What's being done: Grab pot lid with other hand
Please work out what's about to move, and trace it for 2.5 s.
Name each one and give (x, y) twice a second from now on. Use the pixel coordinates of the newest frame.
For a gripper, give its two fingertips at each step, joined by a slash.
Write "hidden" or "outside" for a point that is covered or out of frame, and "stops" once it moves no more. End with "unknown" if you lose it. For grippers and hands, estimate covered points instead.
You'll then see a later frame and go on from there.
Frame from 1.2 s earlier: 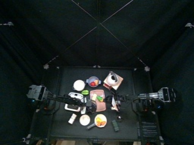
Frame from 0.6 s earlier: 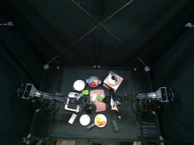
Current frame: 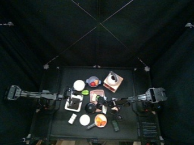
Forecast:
robot's left gripper: (81, 95)/(81, 102) (77, 95)/(77, 102) stops
robot's right gripper: (95, 110)/(95, 106) (91, 113)/(91, 109) (90, 113)/(90, 107) (89, 112)/(89, 106) stops

